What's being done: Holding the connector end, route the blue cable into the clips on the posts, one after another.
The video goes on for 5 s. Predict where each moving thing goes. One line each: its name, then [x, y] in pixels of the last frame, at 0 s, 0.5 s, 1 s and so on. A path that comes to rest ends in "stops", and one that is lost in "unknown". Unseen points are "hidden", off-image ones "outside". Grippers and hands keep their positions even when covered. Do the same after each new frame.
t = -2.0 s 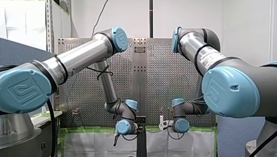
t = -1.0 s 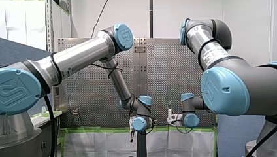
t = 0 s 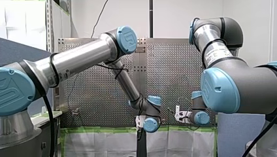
robot's left gripper: [159, 119] [161, 116] [164, 119] [166, 116] [168, 114] [169, 115] [167, 114] [167, 113] [168, 109] [166, 112] [166, 113]
robot's right gripper: [184, 117] [185, 113] [188, 112] [185, 110] [190, 109] [192, 108] [192, 110] [193, 110] [193, 109] [191, 108] [191, 107]

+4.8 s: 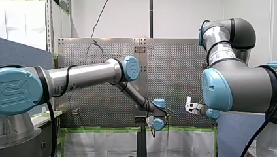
robot's left gripper: [166, 114] [166, 111] [161, 109] [160, 111] [161, 112] [165, 108] [166, 116] [172, 112] [173, 112] [172, 113] [169, 114]

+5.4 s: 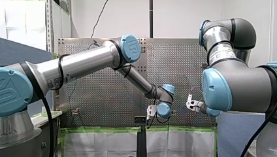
robot's left gripper: [168, 114] [167, 114] [167, 113] [168, 103] [165, 94] [163, 84] [161, 78] [156, 73] [151, 69] [146, 67] [140, 65]

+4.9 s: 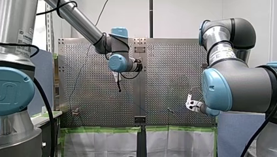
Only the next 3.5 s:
blue cable with connector: [116, 74] [117, 72] [118, 71] stops
robot's left gripper: [141, 65] [134, 68] [132, 79] [127, 78] stops
robot's right gripper: [191, 105] [192, 96] [193, 84] [193, 73] stops

